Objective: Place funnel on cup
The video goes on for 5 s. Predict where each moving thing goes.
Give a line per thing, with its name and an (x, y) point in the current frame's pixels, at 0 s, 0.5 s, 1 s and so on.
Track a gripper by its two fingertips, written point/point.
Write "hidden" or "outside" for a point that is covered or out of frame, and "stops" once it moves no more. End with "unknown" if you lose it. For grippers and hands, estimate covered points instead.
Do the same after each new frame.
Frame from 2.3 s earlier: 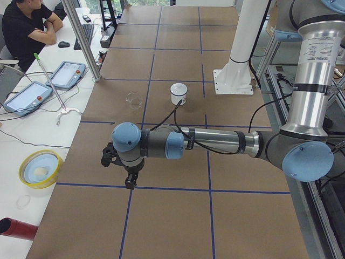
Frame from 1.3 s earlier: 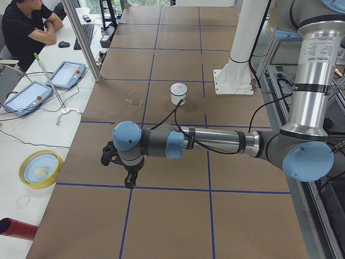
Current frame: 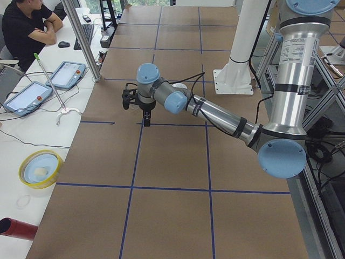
white round lid: (179, 89) (179, 89) (179, 89) (179, 89) (179, 89) (179, 89) (179, 89) (183, 89) (187, 90) (190, 97) (193, 105)
robot's left gripper: (146, 128)/(146, 112) (159, 104)/(156, 91) (172, 88)/(167, 78) (178, 89)/(173, 80) (179, 89)/(174, 81) (181, 90)/(176, 83) (180, 88)/(178, 85) (179, 80)/(177, 77) (189, 89)/(187, 86) (194, 106)/(192, 102) (198, 111)/(195, 108)

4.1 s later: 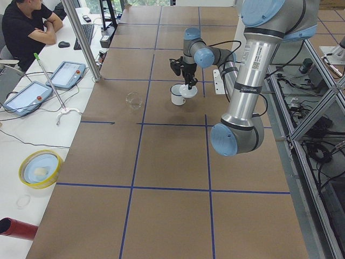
white round lid: (188, 91) (191, 99) (193, 107) (195, 114) (192, 115) (190, 117) stops
robot's left gripper: (191, 95)/(189, 91) (195, 108)/(193, 104) (198, 112)/(195, 109) (196, 113)/(194, 109) (192, 115)/(190, 112) (190, 116)/(186, 110) (169, 114)/(163, 102) (143, 105)/(135, 92) (130, 97)/(121, 84) (129, 97)/(120, 85) (137, 99)/(128, 88)

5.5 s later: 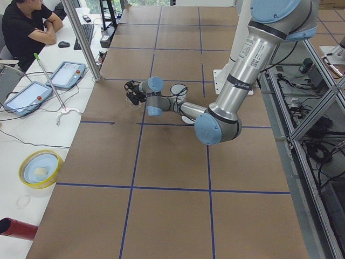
clear glass funnel: (134, 100) (134, 100) (134, 100) (134, 100) (134, 100) (133, 88) (148, 84) (166, 81) (179, 80) (179, 82) (180, 84)
robot's left gripper: (135, 99)/(128, 89) (131, 99)/(124, 90) (131, 99)/(126, 92) (130, 98)/(127, 94) (130, 96)/(129, 95) (128, 82)/(127, 81) (139, 69)/(139, 69) (160, 73)/(159, 73) (174, 78)/(173, 78) (172, 81)/(172, 80) (175, 84)/(174, 84)

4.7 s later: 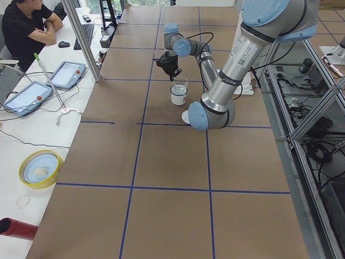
robot's left gripper: (173, 82)/(172, 82) (175, 84)/(175, 84) (174, 85)/(173, 85) (173, 86)/(172, 86) (173, 86)/(173, 86) (174, 86)/(173, 86) (177, 86)/(171, 83) (169, 81)/(161, 73) (151, 98)/(147, 86) (139, 144)/(141, 129) (138, 182)/(144, 164)

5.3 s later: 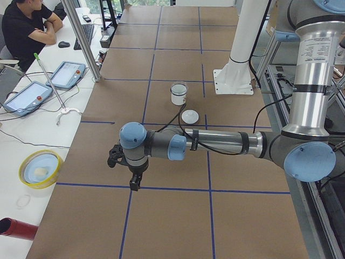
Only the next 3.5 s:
robot's left gripper: (138, 188)/(144, 169) (137, 192)/(142, 172) (139, 193)/(144, 173) (147, 194)/(151, 174) (151, 193)/(154, 173) (151, 192)/(154, 172) (154, 190)/(156, 170) (152, 185)/(154, 165)

